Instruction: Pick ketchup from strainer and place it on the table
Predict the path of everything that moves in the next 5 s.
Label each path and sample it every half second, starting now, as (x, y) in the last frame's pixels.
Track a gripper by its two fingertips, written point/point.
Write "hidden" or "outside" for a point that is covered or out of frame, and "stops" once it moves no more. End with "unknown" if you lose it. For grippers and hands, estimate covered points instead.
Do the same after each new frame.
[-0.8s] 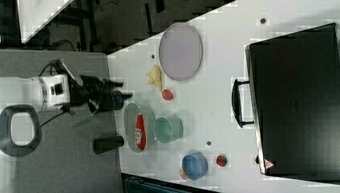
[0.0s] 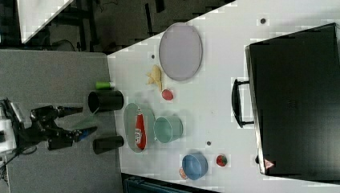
red ketchup bottle: (140, 131) (140, 131) (140, 131) (140, 131) (140, 130) (140, 130) (140, 129) (133, 131) (121, 133) (115, 116) (118, 99)
black robot gripper: (83, 109)/(97, 128) (90, 127)/(101, 137) (102, 138)/(109, 142) (119, 139)/(126, 141) (130, 139)/(137, 139) (134, 137)/(140, 138) (138, 136)/(144, 136) (132, 138)/(138, 138) (119, 142)/(125, 143) (114, 127)/(120, 127) (117, 112)/(123, 111)

